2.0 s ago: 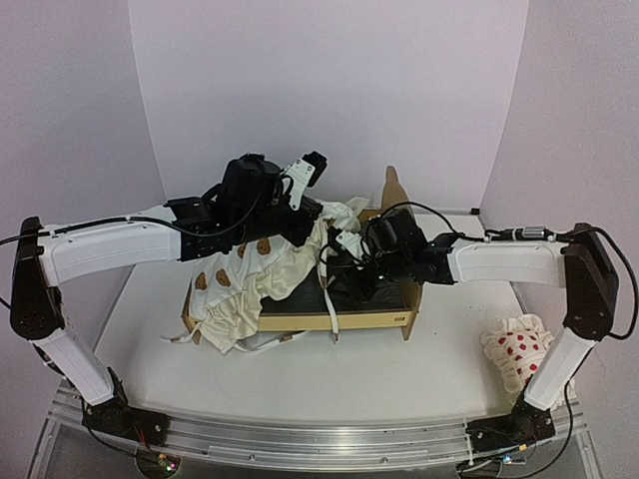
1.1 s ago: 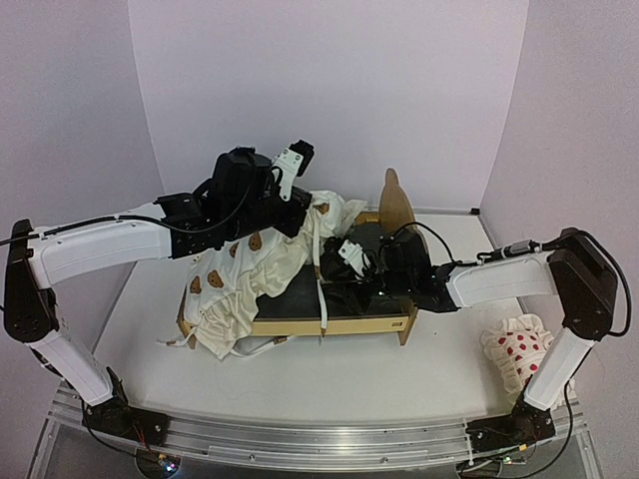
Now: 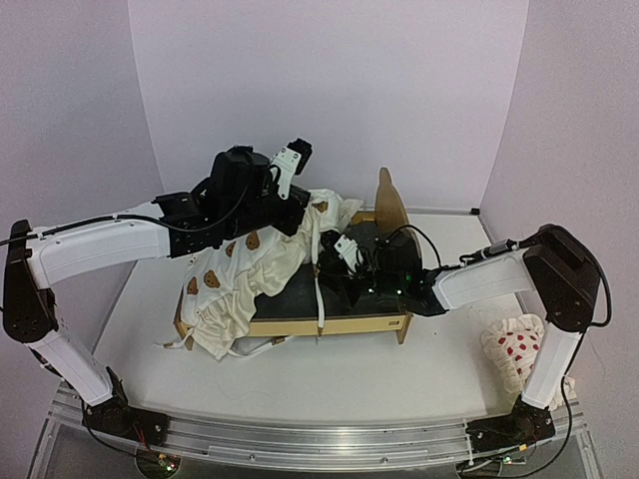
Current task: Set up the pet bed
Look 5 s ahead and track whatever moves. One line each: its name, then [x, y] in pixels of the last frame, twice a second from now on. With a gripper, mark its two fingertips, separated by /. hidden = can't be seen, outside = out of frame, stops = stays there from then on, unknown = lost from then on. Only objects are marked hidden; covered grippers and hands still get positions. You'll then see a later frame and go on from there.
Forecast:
cream bear-print cushion with ties: [260, 258] [257, 262] [258, 263] [258, 264] [261, 265] [262, 266] [265, 268] [269, 271] stops
robot's left gripper: [307, 197]/[307, 197] [306, 205]/[306, 205] [310, 208]/[310, 208] [313, 211]/[313, 211] [317, 216]/[317, 216] [317, 217]/[317, 217] [325, 230]/[325, 230] [335, 250]/[335, 250] [338, 242]/[338, 242] stops
robot's right gripper: [317, 276]/[318, 275] [338, 264]/[338, 264] [348, 278]/[348, 278] [351, 297]/[351, 297] [357, 284]/[357, 284] [364, 298]/[364, 298] [366, 311]/[366, 311] [359, 315]/[377, 312] [375, 326]/[392, 320] [376, 357]/[389, 347] [370, 346]/[383, 337]

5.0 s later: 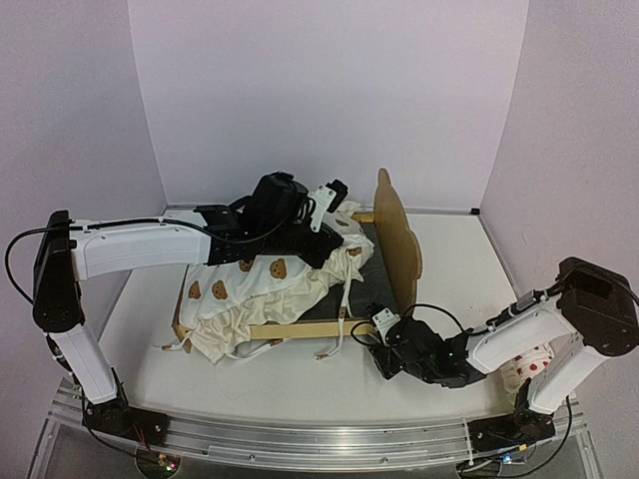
cream bear-print cushion with ties: [271, 269] [271, 269] [272, 269] [274, 271] [281, 273] [283, 273] [283, 273] [284, 267] [286, 252] stops
wooden pet bed frame: [305, 270] [305, 270] [305, 269] [305, 269] [305, 269] [305, 269] [304, 269] [303, 263] [301, 253] stops
robot's left gripper: [340, 242]/[340, 242] [341, 243]/[341, 243] [341, 244]/[341, 244] [349, 251]/[349, 251] [365, 269]/[382, 282] [342, 318]/[346, 321] [326, 336]/[329, 338] [315, 320]/[318, 322] [306, 309]/[312, 313] [308, 329]/[320, 340] [301, 356]/[315, 368]
robot's right gripper: [370, 346]/[383, 337] [369, 341]/[380, 335] [372, 336]/[372, 336] [377, 349]/[377, 349] [392, 365]/[392, 365] [424, 382]/[424, 382] [416, 395]/[417, 395] [398, 403]/[399, 403] [376, 403]/[376, 403] [372, 404]/[390, 395] [379, 374]/[400, 365]

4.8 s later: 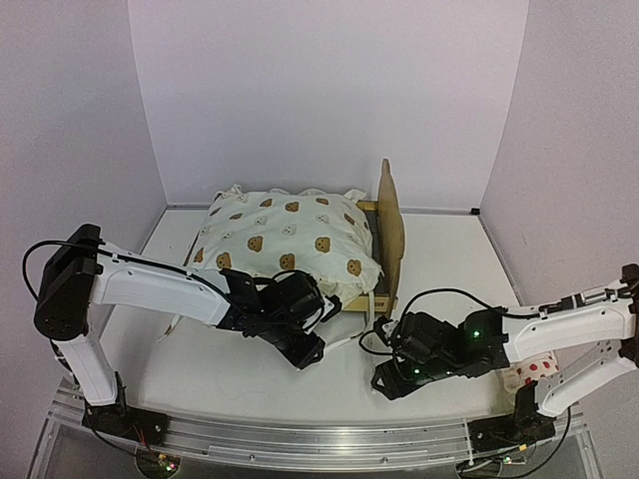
robot's left gripper: [306, 346]/[320, 358] [301, 362]/[312, 372] [356, 374]/[356, 374] [391, 389]/[394, 392] [382, 390]/[394, 403] [370, 380]/[382, 392] [372, 387]/[378, 394] [363, 384]/[363, 384] [348, 365]/[348, 365] [337, 360]/[337, 360] [362, 372]/[362, 372]
robot's right gripper: [373, 384]/[394, 375] [383, 373]/[404, 363] [405, 355]/[425, 347] [432, 347]/[452, 340] [433, 348]/[452, 341] [424, 364]/[441, 357] [422, 368]/[439, 362] [411, 379]/[424, 374] [376, 388]/[383, 386] [350, 381]/[356, 379] [409, 371]/[417, 368]

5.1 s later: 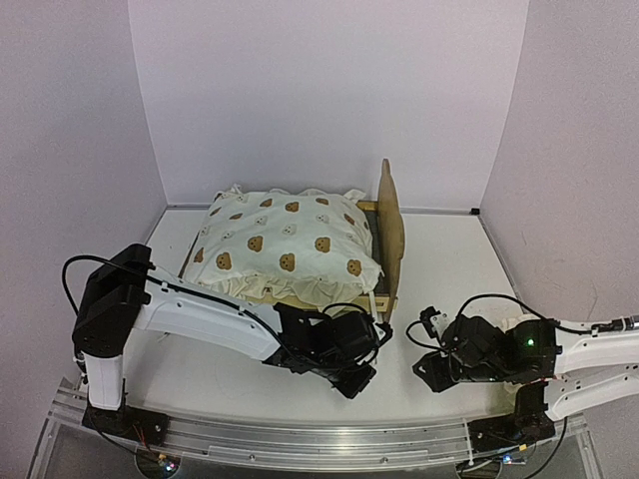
robot's left gripper: [363, 380]/[363, 380] [347, 374]/[364, 389] [330, 378]/[347, 394] [335, 387]/[335, 387] [333, 373]/[333, 373] [337, 365]/[337, 365] [337, 363]/[337, 363] [344, 351]/[344, 351] [364, 319]/[364, 319] [376, 318]/[376, 318] [379, 310]/[379, 310]
robot's right gripper: [414, 369]/[422, 366] [409, 352]/[417, 349] [402, 349]/[411, 345] [401, 347]/[411, 344] [378, 337]/[395, 334] [368, 329]/[384, 326] [370, 326]/[381, 324] [378, 327]/[378, 327] [385, 321]/[385, 321] [380, 328]/[383, 327] [392, 331]/[406, 326]

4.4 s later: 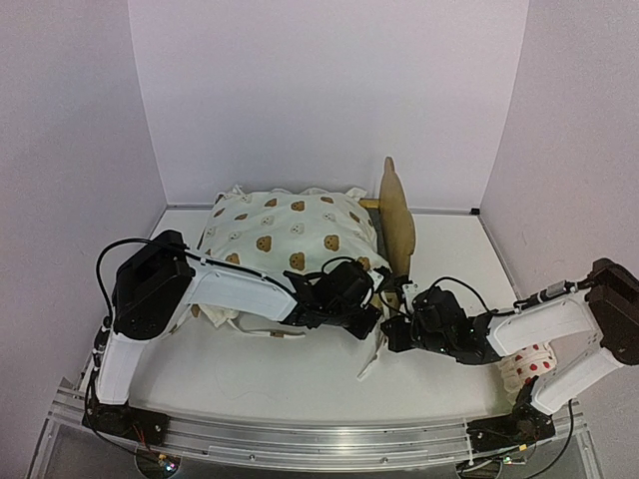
robot's left gripper: [373, 319]/[373, 319] [380, 311]/[380, 311] [379, 311]/[379, 311] [378, 315]/[378, 315] [382, 316]/[382, 316] [387, 316]/[387, 316] [388, 316]/[388, 316] [388, 316]/[388, 316] [369, 318]/[380, 332] [381, 335]/[393, 350] [390, 348]/[395, 354]
robot's right gripper: [383, 325]/[383, 325] [385, 333]/[398, 329] [411, 331]/[419, 328] [398, 326]/[406, 324] [395, 322]/[403, 321] [398, 323]/[409, 321] [393, 320]/[402, 318] [396, 316]/[396, 316] [398, 313]/[398, 313] [402, 316]/[402, 316] [403, 317]/[403, 317]

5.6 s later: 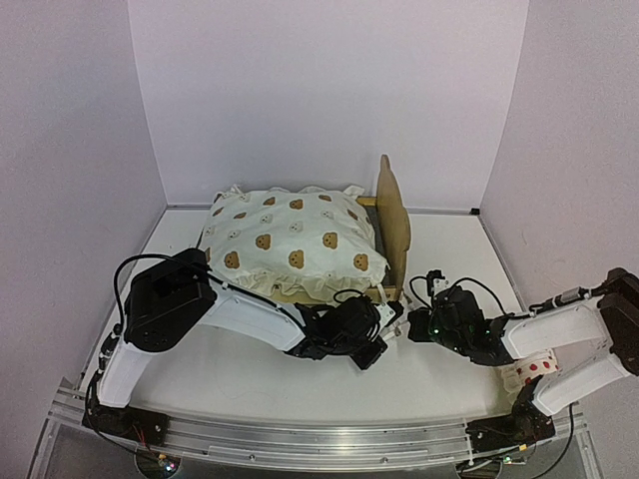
small ruffled pillow with red print: [525, 359] [525, 359] [525, 359] [525, 359] [525, 359] [525, 359] [524, 361] [524, 362] [512, 339] [485, 304] [456, 256]
robot's left gripper: [380, 345]/[380, 345] [367, 324]/[367, 324] [337, 317]/[337, 317] [321, 309]/[321, 309] [318, 305]/[318, 305] [289, 306]/[304, 314] [267, 293]/[299, 306] [266, 305]/[297, 320] [267, 306]/[297, 320] [281, 311]/[305, 328] [325, 309]/[340, 335]
robot's right gripper: [411, 315]/[411, 315] [425, 309]/[425, 309] [451, 292]/[451, 292] [458, 289]/[458, 289] [457, 290]/[457, 290] [454, 290]/[472, 297] [466, 293]/[505, 301] [501, 342]/[537, 352] [510, 346]/[511, 346] [488, 300]/[488, 300] [461, 258]/[461, 258]

